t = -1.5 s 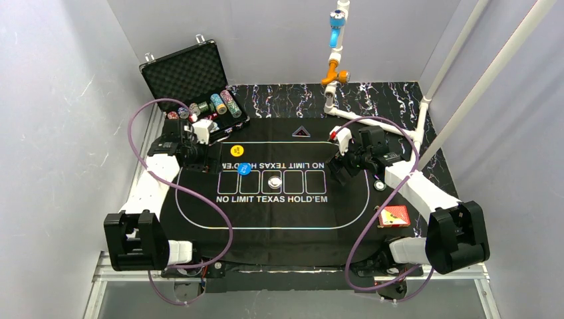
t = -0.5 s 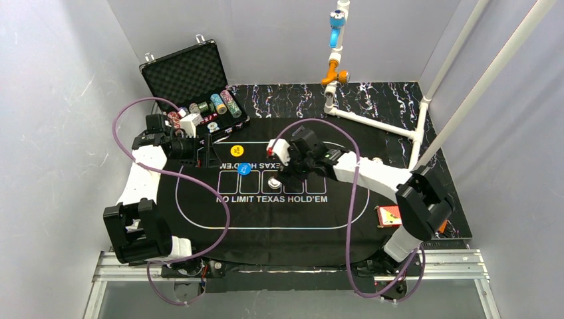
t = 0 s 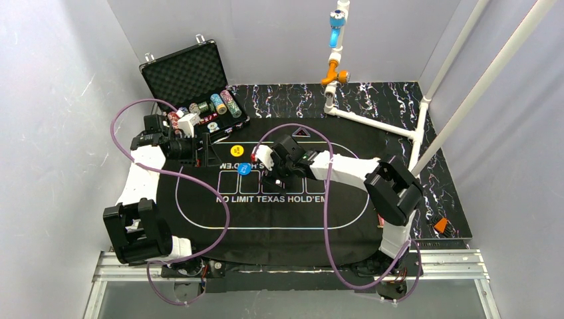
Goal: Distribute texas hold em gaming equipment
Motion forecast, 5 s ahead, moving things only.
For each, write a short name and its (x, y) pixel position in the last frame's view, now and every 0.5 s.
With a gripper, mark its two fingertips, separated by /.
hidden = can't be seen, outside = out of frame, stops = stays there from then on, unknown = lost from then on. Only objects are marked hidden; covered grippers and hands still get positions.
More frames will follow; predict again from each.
clear round dealer button: (275, 182) (275, 182) (275, 182) (275, 182) (275, 182) hidden hidden hidden (333, 157) hidden hidden
left gripper: (220, 164)/(218, 155) (220, 163)/(217, 155) (220, 162)/(217, 154) (219, 162)/(217, 154) (219, 161)/(217, 153) (220, 161)/(217, 153) (220, 161)/(218, 153) (220, 161)/(218, 153) (220, 163)/(217, 155) (231, 170)/(237, 160) (242, 172)/(252, 162)
right gripper: (267, 182)/(281, 189) (267, 184)/(280, 190) (266, 185)/(279, 190) (267, 185)/(279, 190) (270, 182)/(282, 187) (288, 173)/(299, 179) (323, 161)/(332, 166) (332, 159)/(341, 165) (329, 157)/(337, 163) (330, 159)/(340, 167) (331, 165)/(342, 174)

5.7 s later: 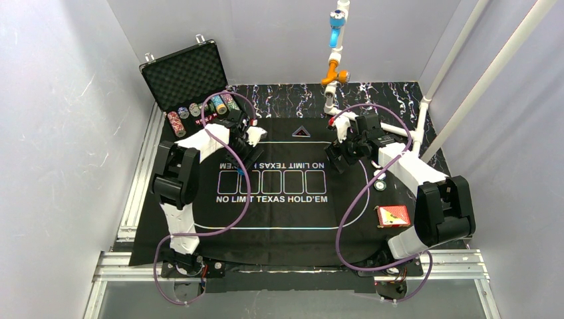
blue blind button: (244, 168) (244, 168) (244, 168) hidden hidden hidden (293, 219) stops
left gripper: (244, 171)/(254, 164) (245, 172)/(254, 165) (251, 178)/(258, 173) (262, 195)/(271, 191) (285, 222)/(298, 222) (279, 218)/(292, 215) (259, 190)/(272, 187) (233, 150)/(244, 149) (234, 152)/(245, 151) (234, 152)/(245, 151) (232, 154)/(241, 154)

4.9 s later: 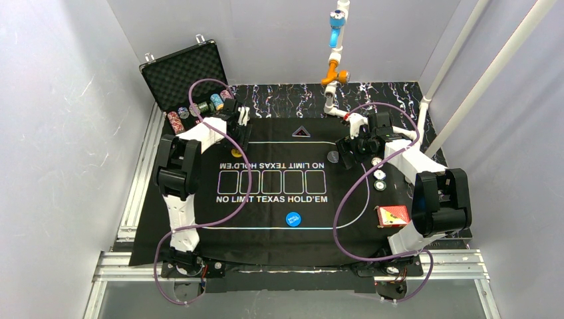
yellow blind button: (237, 151) (221, 164) (185, 177) (185, 183) stops
left gripper: (234, 152)/(244, 151) (217, 163)/(227, 163) (180, 174)/(190, 174) (181, 180)/(192, 180) (183, 180)/(197, 181) (195, 180)/(206, 178) (207, 180)/(215, 174) (217, 181)/(222, 171) stops
right gripper: (340, 161)/(349, 170) (340, 161)/(349, 170) (340, 161)/(349, 170) (340, 161)/(349, 170) (340, 162)/(349, 171) (351, 163)/(361, 168) (362, 163)/(373, 165) (371, 164)/(383, 163) (372, 164)/(383, 163) (369, 162)/(379, 161) (357, 158)/(366, 158)

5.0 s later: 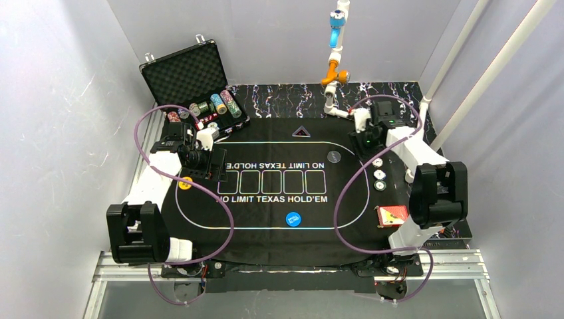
right gripper: (358, 158)/(367, 159) (343, 152)/(351, 153) (338, 148)/(347, 149) (346, 151)/(356, 151) (361, 156)/(373, 156) (371, 160)/(383, 159) (373, 162)/(383, 160) (373, 161)/(382, 160) (371, 157)/(380, 157) (359, 164)/(368, 166) (324, 197)/(334, 200)

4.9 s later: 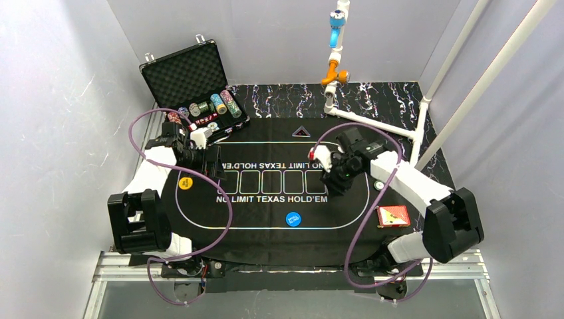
right gripper: (330, 190)/(340, 194) (306, 219)/(316, 220) (303, 224)/(315, 224) (304, 210)/(317, 211) (345, 181)/(358, 181) (373, 167)/(386, 166) (372, 164)/(383, 163) (371, 163)/(382, 162) (371, 163)/(381, 161) (366, 158)/(376, 157) (354, 158)/(364, 159)

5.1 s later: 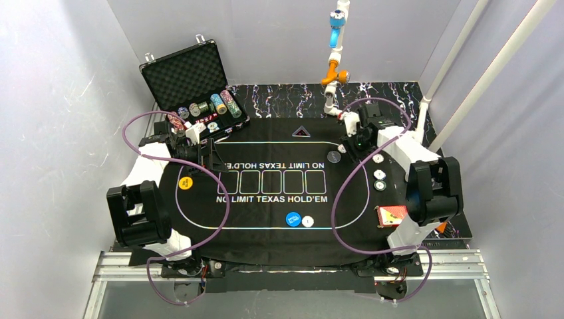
left gripper: (224, 172)/(222, 164) (225, 171)/(223, 163) (225, 171)/(223, 163) (225, 171)/(223, 163) (225, 171)/(223, 163) (225, 171)/(223, 163) (227, 170)/(225, 163) (231, 168)/(230, 162) (242, 166)/(241, 161) (258, 172)/(257, 166) (274, 179)/(273, 172)
right gripper: (352, 159)/(362, 159) (369, 154)/(381, 154) (373, 158)/(384, 156) (374, 159)/(384, 157) (374, 159)/(383, 157) (373, 160)/(382, 158) (360, 163)/(370, 162) (336, 168)/(345, 170) (309, 173)/(317, 174) (292, 177)/(300, 177) (281, 181)/(289, 180)

